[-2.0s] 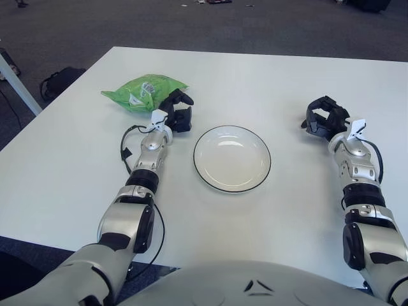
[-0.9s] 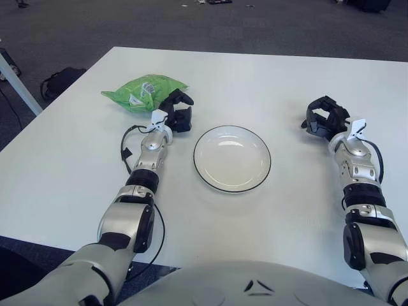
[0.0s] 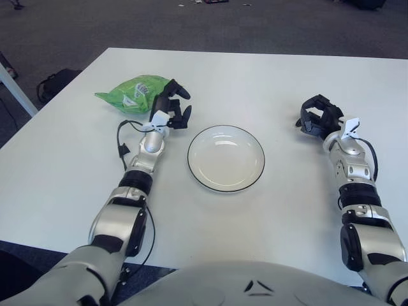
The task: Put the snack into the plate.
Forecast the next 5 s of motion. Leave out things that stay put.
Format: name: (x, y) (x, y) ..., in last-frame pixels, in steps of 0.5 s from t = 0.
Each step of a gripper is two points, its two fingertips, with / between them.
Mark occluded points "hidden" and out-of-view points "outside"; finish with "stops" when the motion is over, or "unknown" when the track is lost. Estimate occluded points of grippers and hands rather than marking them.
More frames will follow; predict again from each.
green snack bag: (138, 92) (138, 92) (138, 92) (138, 92) (138, 92) (138, 92) (138, 92) (142, 91) (148, 91) (147, 92) (149, 94)
left gripper: (190, 106)/(189, 98) (186, 110)/(184, 99) (170, 89)/(163, 71) (161, 81)/(149, 61) (155, 78)/(140, 51) (153, 83)/(136, 56) (158, 89)/(140, 66) (167, 93)/(148, 74) (175, 96)/(156, 78) (174, 99)/(154, 79) (171, 106)/(157, 82)

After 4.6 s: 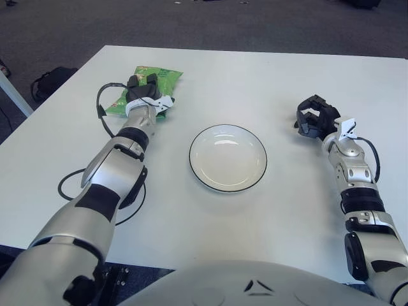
green snack bag: (146, 92) (150, 94) (154, 97) (158, 99) (162, 105) stops
left gripper: (173, 99)/(154, 79) (170, 107)/(158, 83) (167, 115)/(163, 87) (163, 124)/(167, 92) (157, 135)/(173, 101) (157, 125)/(170, 82) (165, 115)/(167, 68) (173, 105)/(163, 55) (179, 102)/(164, 53) (183, 110)/(169, 70) (186, 113)/(173, 78)
right gripper: (298, 112)/(299, 108) (296, 113)/(296, 110) (293, 114)/(294, 111) (291, 115)/(291, 112) (291, 116)/(290, 113) (289, 116)/(289, 113) (288, 116)/(288, 113) (286, 117)/(286, 113) stops

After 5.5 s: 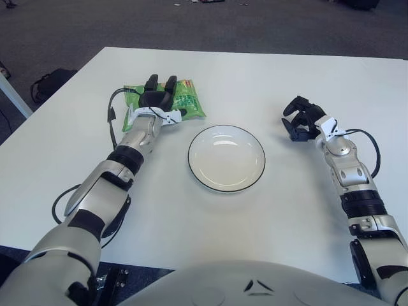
green snack bag: (162, 104) (162, 103) (160, 102) (160, 101) (164, 93) (181, 82) (205, 99) (222, 127) (227, 139) (226, 144) (224, 147)
left gripper: (186, 112)/(174, 78) (185, 112)/(174, 84) (180, 113)/(173, 85) (177, 111)/(174, 85) (178, 102)/(179, 76) (188, 98)/(195, 68) (204, 118)/(219, 90) (216, 144)/(238, 120) (226, 154)/(246, 133) (223, 164)/(252, 139) (216, 174)/(256, 143)

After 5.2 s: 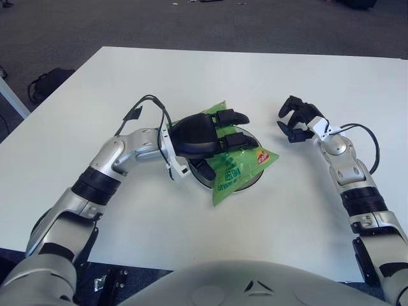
left gripper: (214, 178)/(258, 145) (208, 175)/(259, 139) (191, 145)/(235, 105) (179, 113)/(207, 82) (173, 94)/(177, 81) (167, 102)/(159, 85) (164, 110)/(156, 91) (159, 108)/(156, 95) (156, 101)/(160, 98) (162, 104)/(165, 100) (165, 104)/(168, 101)
right gripper: (278, 122)/(280, 117) (277, 122)/(279, 117) (277, 122)/(279, 117) (276, 122)/(279, 117) (275, 121)/(278, 116) (275, 121)/(279, 117) (276, 121)/(279, 116) (280, 120)/(283, 115) (287, 118)/(290, 113) (297, 117)/(302, 112) (305, 116)/(309, 112)

